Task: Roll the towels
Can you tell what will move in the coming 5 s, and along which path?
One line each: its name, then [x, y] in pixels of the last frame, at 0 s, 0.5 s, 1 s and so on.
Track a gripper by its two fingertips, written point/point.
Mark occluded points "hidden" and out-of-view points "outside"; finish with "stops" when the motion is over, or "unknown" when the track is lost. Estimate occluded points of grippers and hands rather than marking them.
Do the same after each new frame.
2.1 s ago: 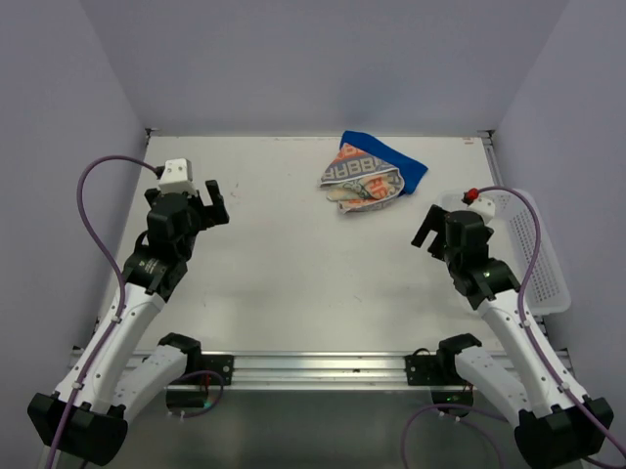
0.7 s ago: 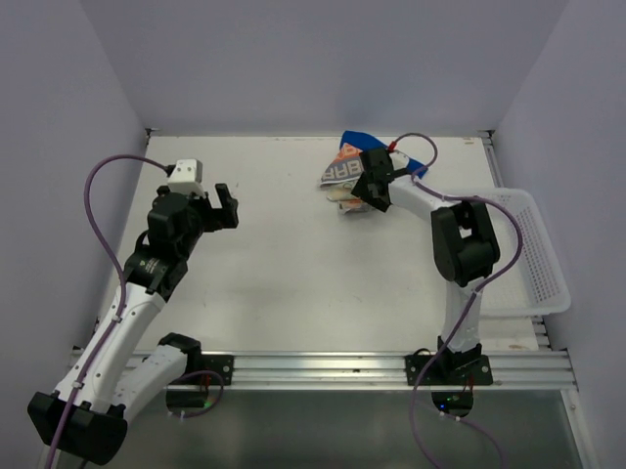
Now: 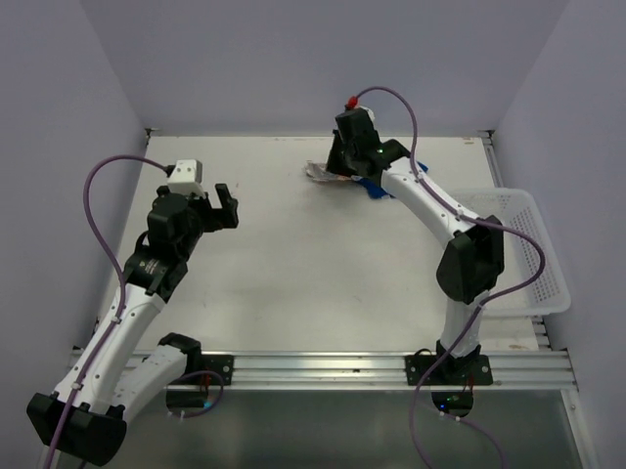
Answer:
rabbit print towel: [342, 170] [300, 230] [314, 252] [316, 253] [316, 253] [316, 253] [320, 254] [329, 259] stops
robot's left gripper: [199, 201]/[235, 200] [182, 200]/[220, 195] [204, 203]/[239, 203] [224, 210]/[256, 213] [226, 211]/[258, 214] [228, 213]/[260, 216] [234, 220]/[265, 222] [258, 216]/[286, 215] [263, 209]/[285, 197] [270, 210]/[286, 196] [277, 207]/[288, 196]
robot's right gripper: [328, 167]/[328, 167] [312, 221]/[312, 221] [357, 279]/[373, 278] [369, 284]/[382, 284] [376, 290]/[386, 291] [371, 281]/[378, 282] [381, 284]/[381, 284] [395, 284]/[395, 284] [396, 290]/[396, 290] stops

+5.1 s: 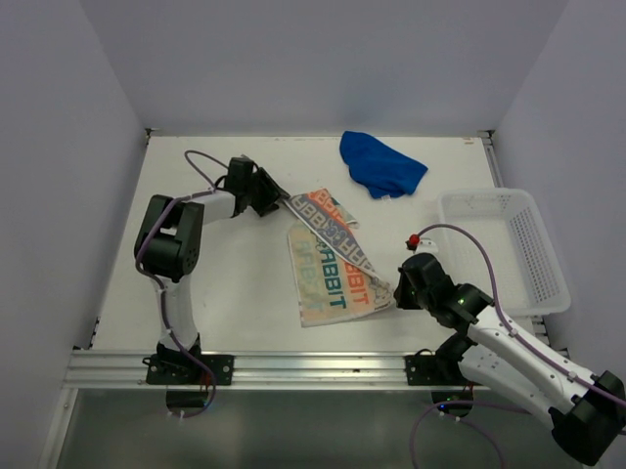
rabbit print towel: [332, 261] [332, 261] [328, 256] [318, 245] [305, 242] [297, 248] [302, 263] [311, 260] [316, 255] stops
robot's left gripper: [278, 206]/[288, 196] [282, 200]/[284, 199] [281, 198]/[281, 198] [262, 166]/[262, 166] [217, 163]/[217, 163] [201, 188]/[201, 188] [207, 209]/[207, 209] [223, 199]/[225, 198] [230, 184]/[243, 180] [229, 225]/[243, 221] [219, 244]/[233, 240]
robot's right gripper: [395, 294]/[395, 294] [395, 294]/[395, 294] [395, 292]/[395, 292] [380, 253]/[380, 253] [366, 227]/[366, 227] [364, 236]/[364, 236] [372, 246]/[372, 246] [391, 226]/[391, 226] [394, 222]/[394, 222] [383, 192]/[402, 194] [381, 216]/[399, 219]

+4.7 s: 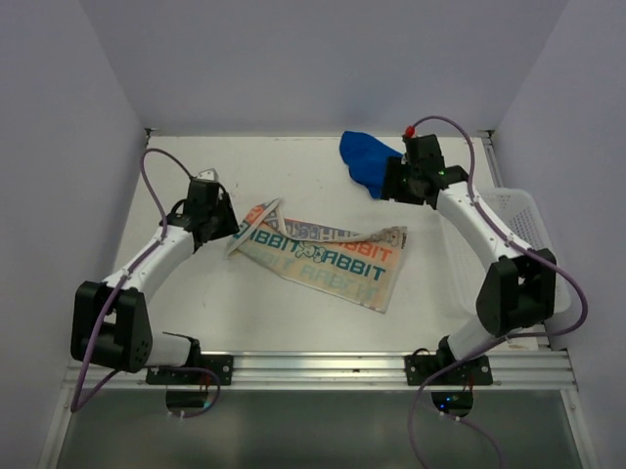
robot's left gripper: [223, 231]/[237, 227] [222, 247]/[236, 243] [223, 256]/[235, 253] [223, 257]/[231, 256] [227, 255]/[227, 255] [240, 227]/[240, 227] [248, 225]/[248, 225] [247, 236]/[247, 236] stops
robot's right gripper: [382, 196]/[400, 198] [380, 222]/[398, 225] [378, 226]/[395, 229] [380, 227]/[397, 230] [380, 233]/[397, 236] [384, 262]/[397, 265] [376, 296]/[388, 299] [382, 307]/[394, 312] [380, 308]/[391, 312] [384, 309]/[389, 310] [387, 291]/[387, 291]

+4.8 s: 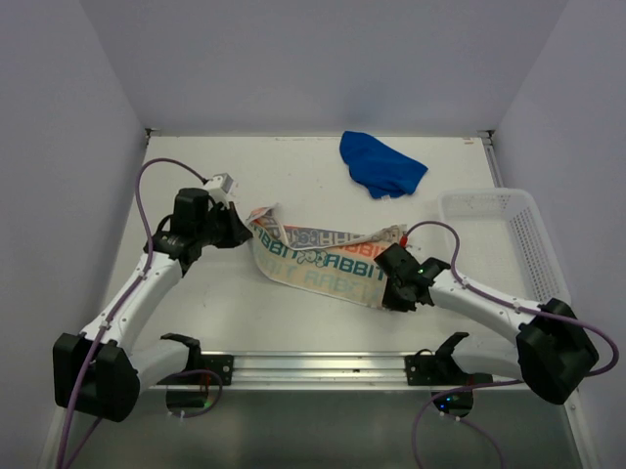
rabbit print towel: [325, 258] [311, 220] [303, 211] [306, 239] [313, 251] [315, 250] [315, 243] [315, 235] [316, 230] stops
robot's left gripper: [251, 234]/[251, 234] [240, 207]/[240, 207] [219, 183]/[219, 183] [227, 268]/[227, 268] [224, 270]/[224, 270] [223, 268]/[223, 268] [221, 249]/[221, 249] [223, 241]/[223, 241] [222, 228]/[222, 228] [229, 212]/[229, 212] [232, 208]/[232, 208]
robot's right gripper: [388, 306]/[388, 306] [391, 228]/[391, 228] [388, 175]/[388, 175] [393, 265]/[393, 265] [403, 285]/[403, 285] [405, 283]/[405, 283] [404, 264]/[404, 264] [405, 255]/[405, 255] [405, 247]/[405, 247] stops

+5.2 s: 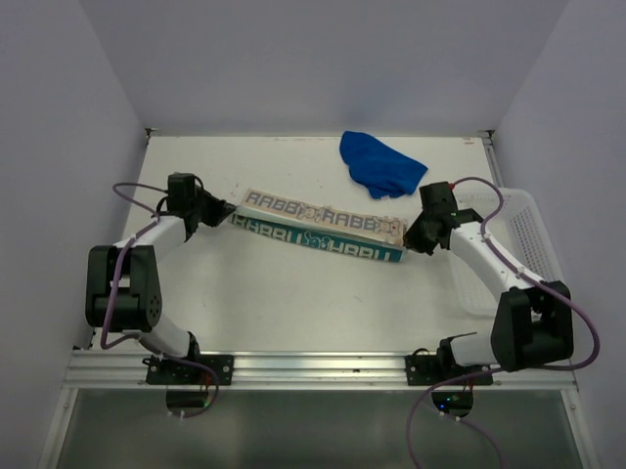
robot's left gripper: [233, 207]/[233, 207] [234, 202]/[234, 202] [236, 198]/[236, 198] [236, 200]/[237, 199] [236, 197]/[241, 188] [238, 192]/[243, 184] [227, 186]/[239, 173] [200, 178]/[226, 164] [215, 197]/[239, 187] [217, 194]/[242, 186] [217, 198]/[245, 193]
robot's right gripper: [407, 245]/[407, 245] [408, 234]/[408, 234] [407, 232]/[407, 232] [404, 227]/[409, 231] [402, 219]/[413, 227] [403, 219]/[414, 228] [399, 216]/[414, 225] [399, 246]/[413, 251] [394, 245]/[406, 248] [397, 242]/[398, 242] [411, 243]/[411, 243]

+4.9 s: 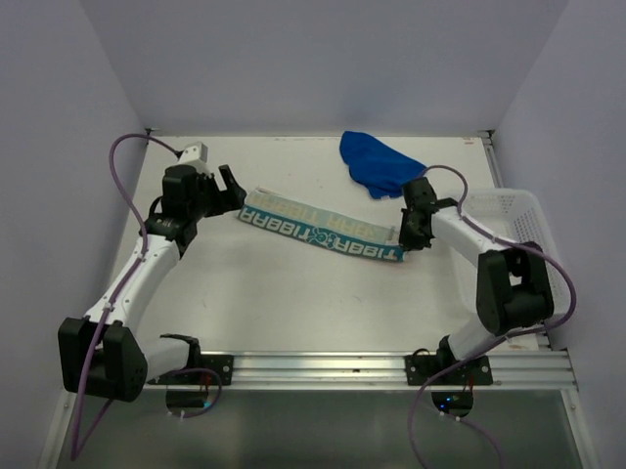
rabbit print towel: [321, 227] [345, 232] [353, 231] [345, 231] [337, 229] [333, 229] stops
robot's left gripper: [216, 198]/[244, 192] [221, 199]/[249, 194] [228, 201]/[256, 197] [228, 201]/[256, 197] [229, 201]/[257, 198] [231, 202]/[259, 199] [231, 202]/[259, 199] [231, 202]/[259, 199] [264, 194]/[280, 193] [303, 213]/[303, 213] [302, 224]/[302, 224]
robot's right gripper: [407, 248]/[407, 248] [432, 229]/[432, 229] [428, 210]/[428, 210] [373, 198]/[373, 198] [332, 200]/[332, 200] [320, 201]/[320, 201] [300, 205]/[314, 205] [311, 207]/[326, 208] [369, 232]/[373, 233] [363, 234]/[366, 235] [361, 241]/[363, 242]

